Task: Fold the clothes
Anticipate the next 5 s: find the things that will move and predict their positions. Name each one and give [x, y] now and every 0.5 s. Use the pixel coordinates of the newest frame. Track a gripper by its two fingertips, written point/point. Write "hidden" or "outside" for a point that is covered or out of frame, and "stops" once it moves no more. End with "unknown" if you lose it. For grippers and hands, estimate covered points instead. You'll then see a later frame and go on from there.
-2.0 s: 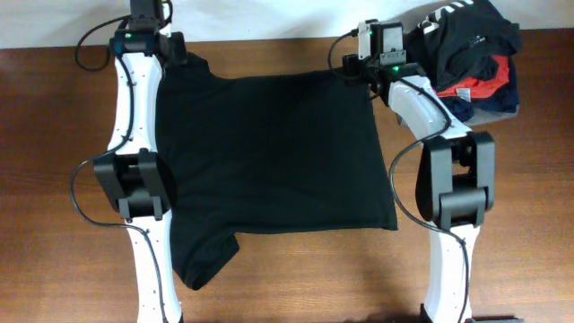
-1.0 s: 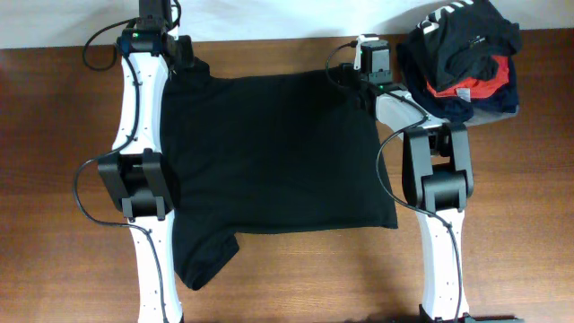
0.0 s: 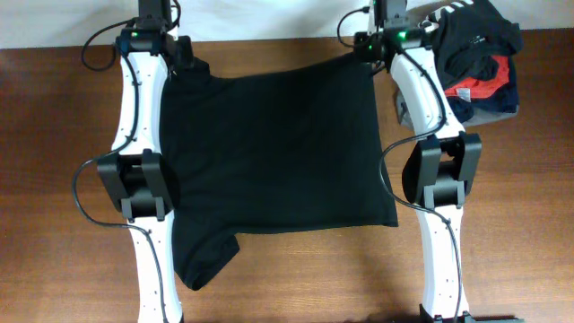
black t-shirt: [261, 156] [259, 159] [258, 172] [257, 175] [257, 177] [256, 180] [253, 179] stops
robot's left gripper: [177, 57]/[177, 57] [167, 59]/[167, 59] [166, 98]/[166, 98] [165, 103]/[165, 103] [165, 92]/[165, 92] [154, 116]/[154, 116] [152, 135]/[152, 135] [154, 154]/[154, 154] [152, 160]/[152, 160] [138, 162]/[138, 162] [121, 168]/[147, 164]
robot's right gripper: [366, 47]/[367, 47] [368, 71]/[368, 71] [385, 88]/[385, 88] [385, 92]/[385, 92] [390, 77]/[390, 77] [390, 101]/[390, 101] [400, 110]/[400, 110] [395, 140]/[396, 140] [393, 151]/[393, 151] [385, 152]/[385, 152] [378, 152]/[391, 152]

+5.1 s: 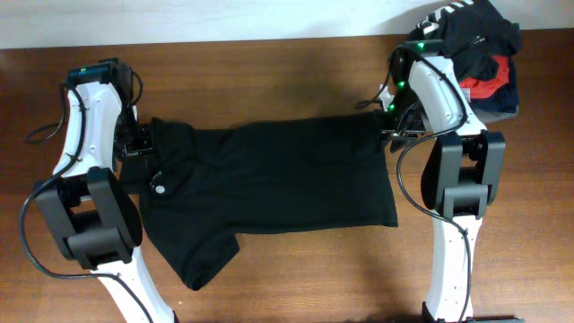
black t-shirt: [252, 183] [252, 183] [252, 183] [252, 183] [252, 183] [252, 183] [253, 182] [255, 178] [257, 176] [259, 176] [262, 175]
robot's left gripper: [120, 169]/[147, 164] [99, 117]/[139, 109] [131, 139]/[173, 133] [190, 219]/[222, 211] [194, 285]/[223, 270] [184, 280]/[212, 263] [203, 276]/[203, 276] [202, 232]/[203, 232] [196, 224]/[196, 223] [196, 222]/[196, 221] [182, 225]/[182, 225]
robot's right gripper: [379, 150]/[391, 150] [392, 94]/[407, 95] [426, 115]/[458, 116] [393, 188]/[419, 192] [383, 198]/[408, 203] [383, 198]/[408, 202] [383, 197]/[407, 201] [382, 198]/[407, 202] [381, 216]/[403, 220] [384, 223]/[399, 227] [397, 236]/[397, 237]

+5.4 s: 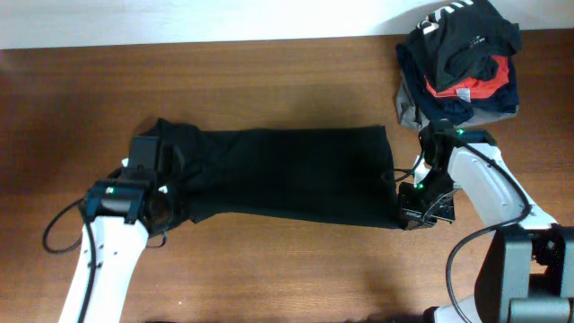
black t-shirt: [264, 175] [265, 177] [265, 176] [265, 174] [262, 174] [258, 173] [257, 173] [257, 173] [270, 172] [286, 171] [285, 171]
robot's left gripper: [169, 216]/[169, 216] [166, 232]/[166, 232] [161, 182]/[161, 182] [166, 166]/[167, 166] [167, 154]/[167, 153] [142, 154]/[182, 140] [123, 142]/[167, 127] [72, 167]/[114, 144] [71, 174]/[114, 151] stops
robot's right gripper: [408, 228]/[408, 228] [416, 230]/[416, 230] [409, 188]/[409, 188] [404, 164]/[405, 164] [392, 164]/[392, 164] [375, 161]/[404, 166] [378, 162]/[410, 164] [377, 171]/[397, 172] [401, 172]/[401, 172] [426, 152]/[427, 152] [366, 153]/[367, 153]

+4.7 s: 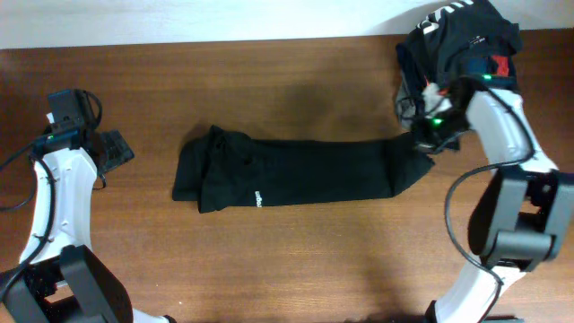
black t-shirt: [292, 170] [279, 171] [270, 171] [269, 171] [268, 171] [268, 171] [266, 171] [254, 170] [242, 170] [232, 162] [231, 158]
robot's left gripper: [73, 176]/[116, 153] [73, 173]/[116, 150] [74, 171]/[116, 148] [76, 164]/[117, 140] [126, 152]/[163, 136] [163, 158]/[194, 151] [189, 154]/[205, 153] [194, 163]/[194, 163] [168, 150]/[168, 150] [161, 138]/[162, 137] [204, 122]/[205, 122]
robot's right gripper: [405, 150]/[405, 150] [347, 153]/[350, 153] [318, 155]/[321, 154] [300, 162]/[318, 156] [320, 163]/[348, 155] [341, 159]/[370, 153] [340, 159]/[369, 153] [340, 159]/[369, 153] [330, 142]/[331, 142] [320, 163]/[320, 163] [322, 172]/[322, 172]

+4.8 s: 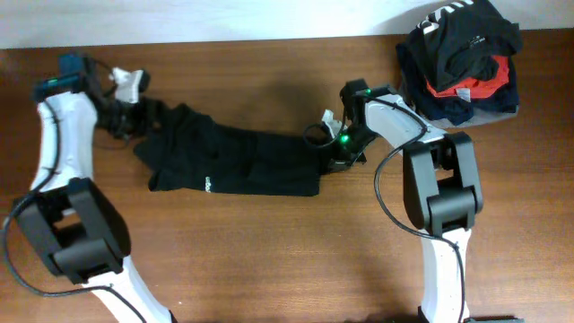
black t-shirt: [227, 157] [237, 159] [240, 153] [247, 147] [264, 152] [280, 161] [281, 162] [279, 161] [279, 161] [288, 155] [298, 150]
robot's left gripper: [170, 123]/[171, 123] [206, 120]/[206, 120] [205, 102]/[206, 102] [224, 102]/[225, 102] [276, 112]/[277, 113] [298, 130]/[299, 130] [294, 105]/[328, 121] [244, 47]/[285, 55] [195, 59]/[237, 60] stops
robot's right gripper: [322, 172]/[322, 172] [332, 167]/[332, 167] [321, 154]/[321, 154] [305, 166]/[305, 166] [310, 170]/[310, 170] [325, 157]/[325, 157] [363, 116]/[363, 116] [348, 125]/[357, 128] [316, 147]/[332, 151] [322, 148]/[322, 148] [351, 113]/[351, 113]

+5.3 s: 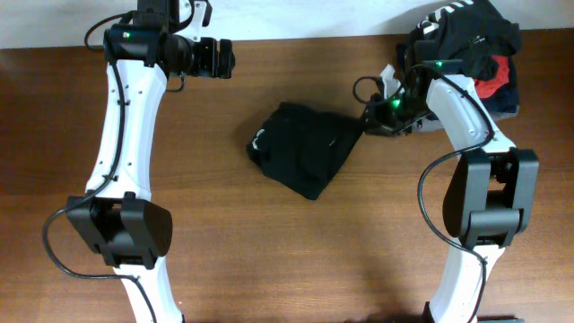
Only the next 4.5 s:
black t-shirt: [303, 147] [300, 148] [300, 148] [290, 143] [309, 122] [351, 56] [378, 11] hidden hidden [471, 16]
robot's left gripper: [191, 60]/[234, 62] [191, 60]/[234, 62] [188, 63]/[231, 67] [188, 63]/[230, 67] [184, 63]/[227, 67] [183, 63]/[226, 67] [183, 64]/[227, 68] [186, 69]/[228, 73] [186, 66]/[228, 70] [186, 63]/[228, 67]
robot's right gripper: [354, 129]/[367, 134] [336, 142]/[357, 152] [314, 168]/[331, 180] [311, 165]/[312, 166] [331, 130]/[332, 130] [371, 35]/[372, 36] outside outside outside outside

